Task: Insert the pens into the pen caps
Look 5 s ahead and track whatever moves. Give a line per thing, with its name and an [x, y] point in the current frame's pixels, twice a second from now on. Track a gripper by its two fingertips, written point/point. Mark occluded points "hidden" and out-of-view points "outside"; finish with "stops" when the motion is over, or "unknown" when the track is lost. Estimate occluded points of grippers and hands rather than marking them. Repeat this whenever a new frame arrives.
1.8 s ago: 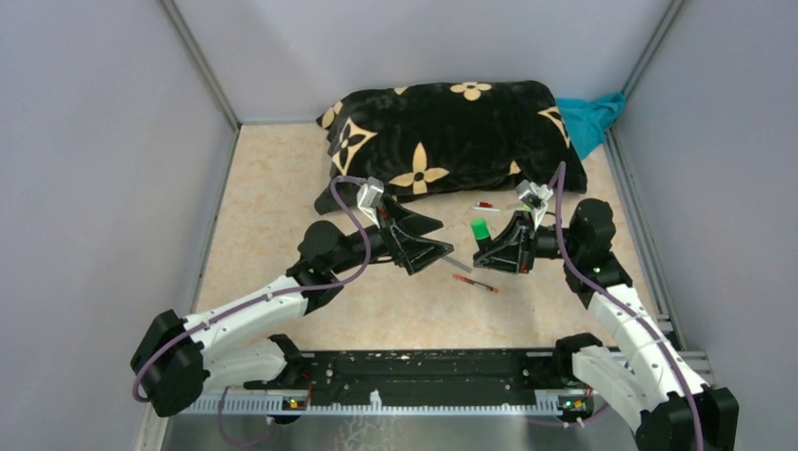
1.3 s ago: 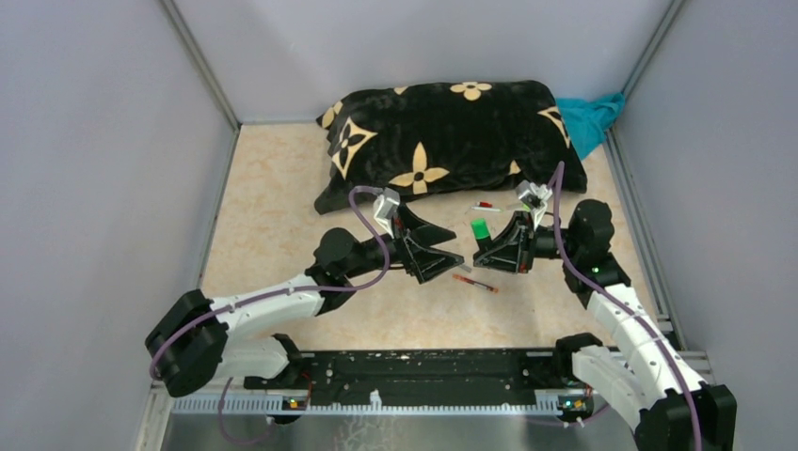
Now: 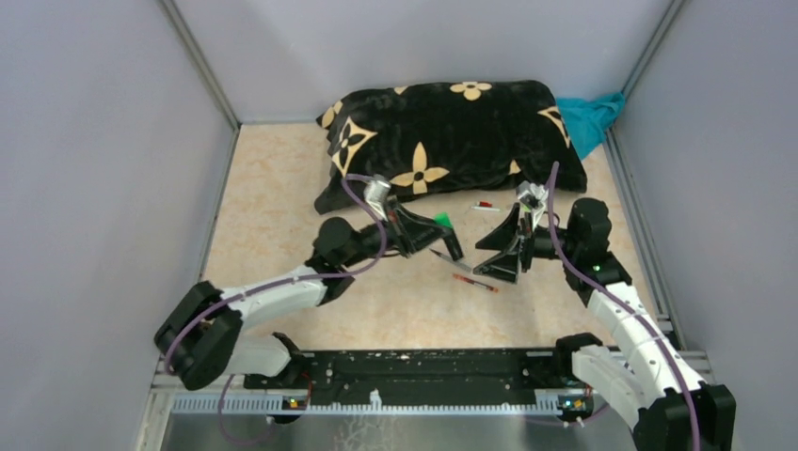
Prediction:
black highlighter with green cap: [449, 237] [361, 218] [301, 210] [296, 220] [293, 224] [293, 224] [293, 224] [293, 224] [293, 224] hidden hidden
robot's left gripper: [449, 226]/[449, 227] [318, 210]/[319, 210] [293, 200]/[293, 200] [289, 213]/[291, 209] [271, 214]/[284, 202] [269, 216]/[289, 205] [266, 220]/[292, 210] [269, 225]/[298, 220] [276, 220]/[307, 220] [273, 217]/[305, 216] [290, 214]/[321, 215]
robot's right gripper: [474, 267]/[476, 245] [478, 256]/[490, 234] [482, 252]/[496, 230] [482, 251]/[497, 230] [483, 250]/[497, 229] [483, 250]/[497, 229] [484, 248]/[500, 227] [495, 238]/[516, 218] [506, 233]/[531, 218] stops

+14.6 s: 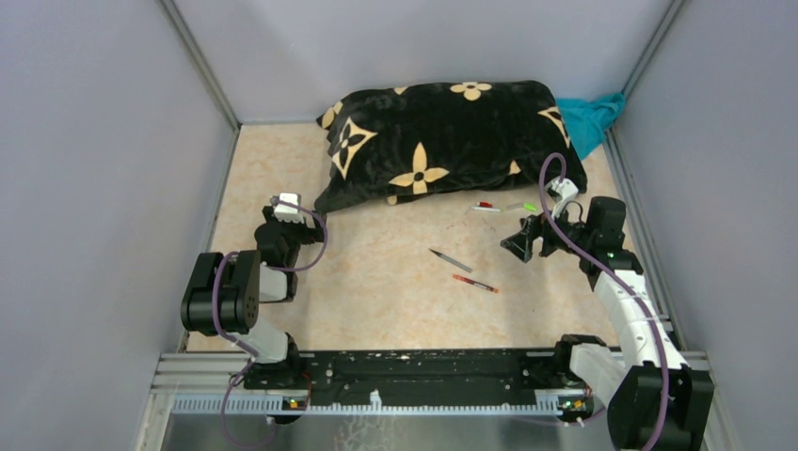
robot's left gripper: [294, 211]/[325, 214] [294, 211]/[325, 214] [294, 211]/[325, 214] [294, 211]/[325, 214] [294, 211]/[325, 214] [294, 211]/[325, 214] [290, 209]/[322, 211] [264, 191]/[300, 186] [261, 204]/[293, 190] [275, 209]/[303, 194] [296, 206]/[321, 194]
robot's right gripper: [502, 241]/[524, 228] [502, 241]/[524, 228] [502, 241]/[524, 228] [502, 241]/[524, 228] [502, 241]/[524, 228] [506, 240]/[530, 228] [524, 229]/[544, 222] [525, 236]/[535, 233] [527, 241]/[533, 239] stops

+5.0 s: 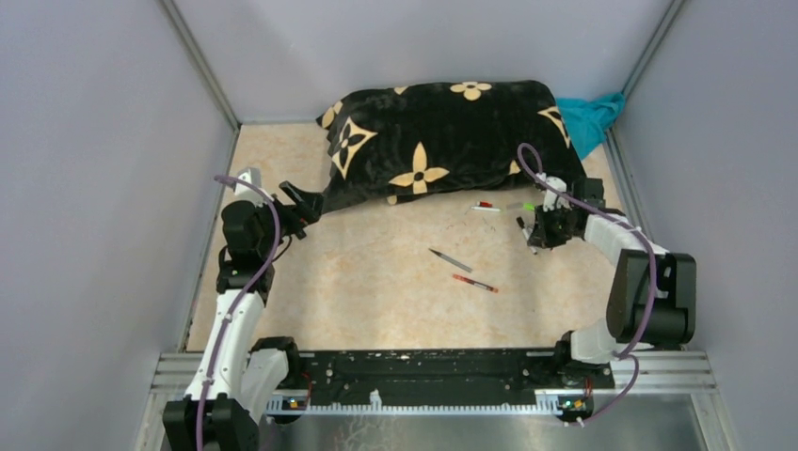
white marker with black cap: [526, 235] [504, 238] [493, 238] [473, 240] [467, 240] [466, 239] [462, 242] [424, 245] [354, 244] [334, 242] [335, 240]
robot's left gripper: [299, 205]/[324, 194] [318, 203]/[339, 199] [364, 223]/[377, 218] [416, 229]/[427, 224] [451, 224]/[461, 219] [462, 226]/[464, 225] [459, 227]/[459, 227] [423, 231]/[424, 231] [333, 237]/[333, 237] [317, 238]/[327, 230] [309, 227]/[324, 216]
robot's right gripper: [530, 242]/[530, 242] [507, 247]/[507, 247] [496, 245]/[496, 245] [477, 247]/[477, 246] [470, 246]/[470, 245] [469, 245]/[469, 244] [468, 250]/[472, 242] [473, 248]/[480, 238] [485, 241]/[496, 231] [526, 235]/[543, 229] [537, 240]/[550, 236]

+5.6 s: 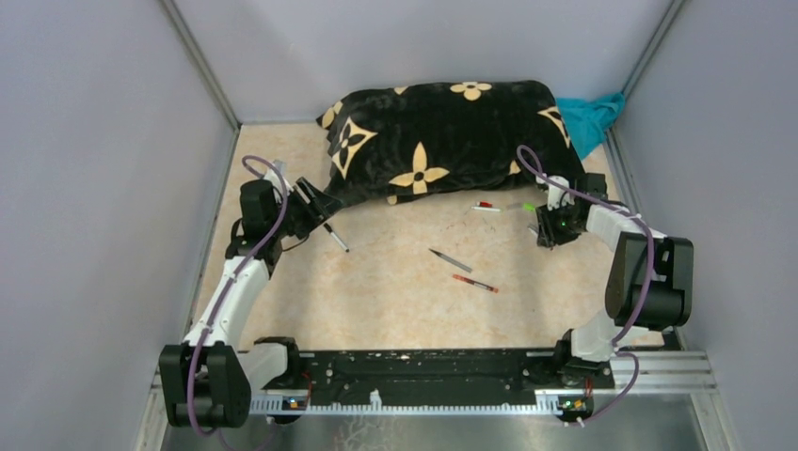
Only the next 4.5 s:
thin white pen: [540, 238] [540, 238] [539, 242] [531, 260] [518, 281] [507, 295] stops
robot's left gripper: [332, 211]/[344, 202] [330, 205]/[340, 193] [343, 205]/[349, 195] [346, 204]/[352, 195] [346, 203]/[351, 195] [347, 206]/[353, 196] [346, 203]/[352, 192] stops
robot's right gripper: [539, 243]/[548, 240] [543, 243]/[547, 242] [543, 245]/[544, 244] [533, 266]/[540, 261] [563, 208]/[581, 202] [585, 202]/[601, 199] [589, 204]/[597, 202] [589, 207]/[597, 206] [594, 212]/[595, 211] [579, 219]/[580, 219]

